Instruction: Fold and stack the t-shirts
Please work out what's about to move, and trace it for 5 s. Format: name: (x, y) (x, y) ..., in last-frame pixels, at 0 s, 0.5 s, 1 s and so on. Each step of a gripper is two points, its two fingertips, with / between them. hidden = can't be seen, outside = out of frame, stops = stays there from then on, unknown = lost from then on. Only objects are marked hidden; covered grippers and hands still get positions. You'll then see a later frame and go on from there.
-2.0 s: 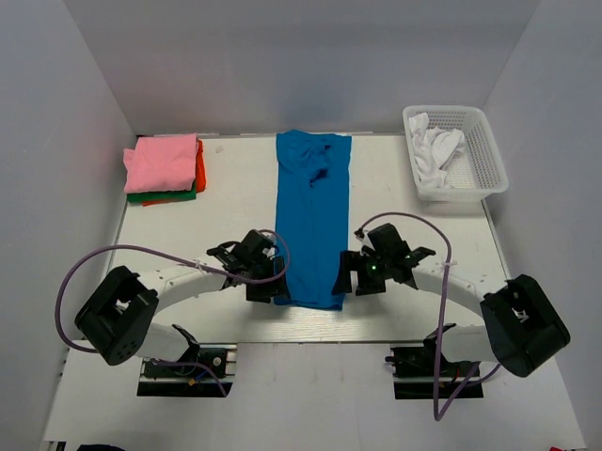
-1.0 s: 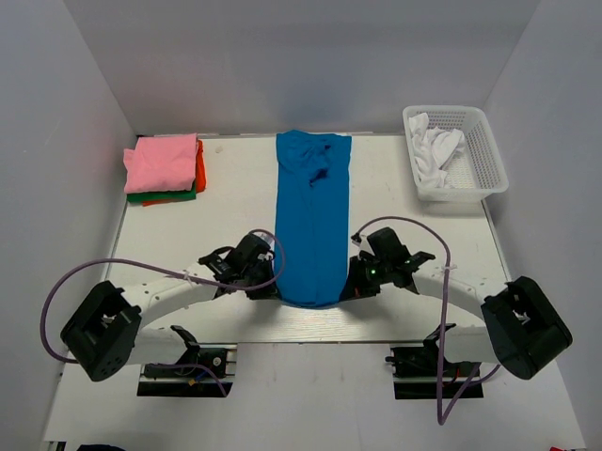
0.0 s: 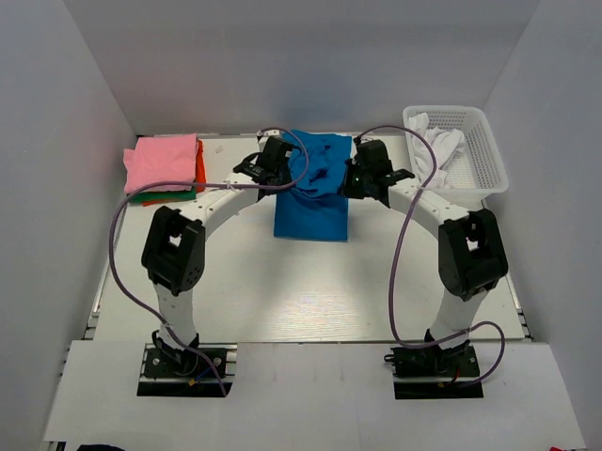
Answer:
blue t-shirt: (312, 186) (312, 183) (312, 183) (312, 183) (313, 186) (316, 198) (316, 232) (320, 228) (317, 224) stops
robot's left gripper: (284, 184)/(285, 183) (279, 175)/(289, 173) (251, 182)/(280, 175) (260, 233)/(286, 228) (277, 228)/(280, 228) (278, 249)/(278, 249) (285, 254)/(285, 254) (286, 214)/(286, 214) (279, 196)/(279, 196) (256, 194)/(285, 183) (272, 214)/(300, 206)
robot's right gripper: (340, 191)/(340, 191) (337, 180)/(342, 181) (332, 183)/(355, 187) (334, 226)/(356, 232) (338, 228)/(342, 229) (346, 242)/(346, 242) (360, 248)/(360, 248) (359, 218)/(359, 218) (350, 194)/(350, 194) (332, 183)/(357, 185) (323, 188)/(343, 192)

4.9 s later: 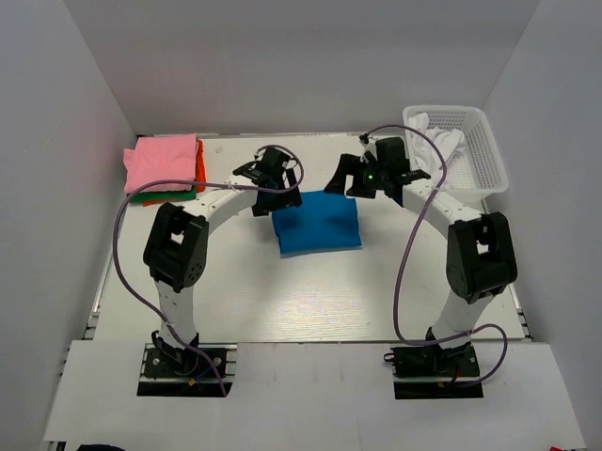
blue t-shirt: (317, 222) (318, 221) (319, 221) (323, 220) (312, 214) (257, 185) (207, 160) (180, 153) (168, 159) (161, 160) (159, 161)
robot's left gripper: (268, 212)/(296, 203) (276, 218)/(303, 210) (268, 225)/(296, 217) (289, 219)/(304, 217) (290, 204)/(291, 204) (237, 164)/(239, 165) (192, 137)/(194, 138) (163, 124)/(165, 125) (143, 139)/(146, 139) (115, 152)/(143, 153) (133, 143)/(165, 135)
robot's right gripper: (326, 189)/(347, 192) (322, 202)/(341, 210) (326, 192)/(346, 197) (332, 196)/(351, 200) (352, 201)/(373, 208) (360, 203)/(382, 210) (359, 204)/(381, 211) (352, 198)/(373, 205) (350, 192)/(370, 199) (347, 190)/(366, 198) (347, 189)/(369, 193)

